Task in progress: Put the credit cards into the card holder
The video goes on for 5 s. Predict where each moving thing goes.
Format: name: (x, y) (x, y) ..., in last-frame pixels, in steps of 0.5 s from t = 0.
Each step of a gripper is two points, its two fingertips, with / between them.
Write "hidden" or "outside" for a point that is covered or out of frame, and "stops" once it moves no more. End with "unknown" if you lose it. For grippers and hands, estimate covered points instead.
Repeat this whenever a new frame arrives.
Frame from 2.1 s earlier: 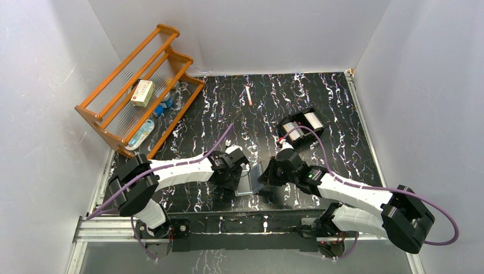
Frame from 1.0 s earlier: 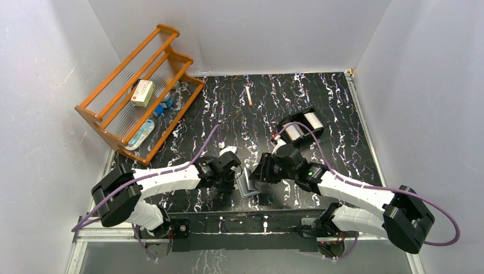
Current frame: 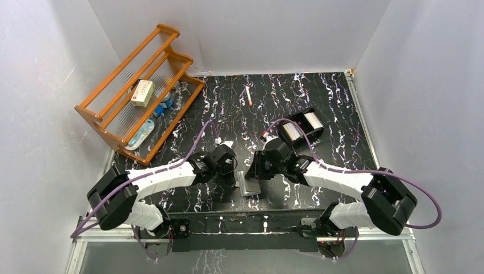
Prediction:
robot's left gripper: (234, 182)/(234, 182) (238, 181)/(238, 181) (237, 182)/(237, 182) (238, 181)/(238, 181) (245, 181)/(246, 181) (244, 182)/(248, 181) (245, 180)/(245, 180) (244, 181)/(245, 181) (244, 181)/(244, 181) (244, 181)/(245, 181) (237, 177)/(238, 177)

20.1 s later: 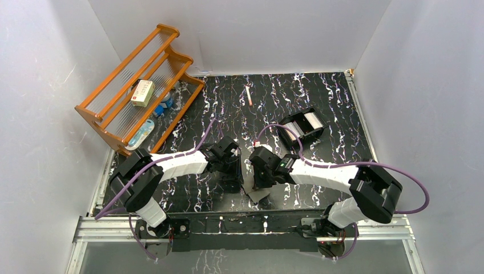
robot's left gripper: (239, 182)/(242, 182) (239, 182)/(242, 182) (239, 182)/(242, 182) (239, 182)/(242, 182) (239, 182)/(242, 182) (239, 182)/(242, 182) (239, 182)/(242, 182) (238, 183)/(241, 183) (238, 183)/(241, 183) (250, 182)/(251, 182) (249, 188)/(250, 188)

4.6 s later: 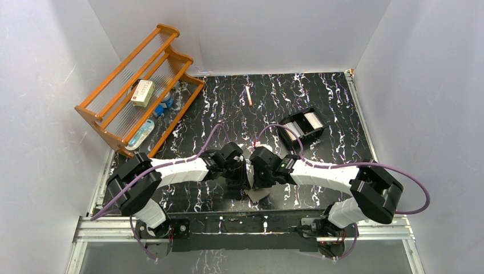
robot's left gripper: (249, 188)/(250, 188) (249, 188)/(250, 188) (249, 188)/(249, 188) (248, 188)/(249, 188) (248, 188)/(248, 188) (248, 187)/(249, 187) (248, 187)/(248, 187) (248, 187)/(248, 187) (247, 187)/(248, 186) (239, 187)/(241, 187) (239, 187)/(241, 187)

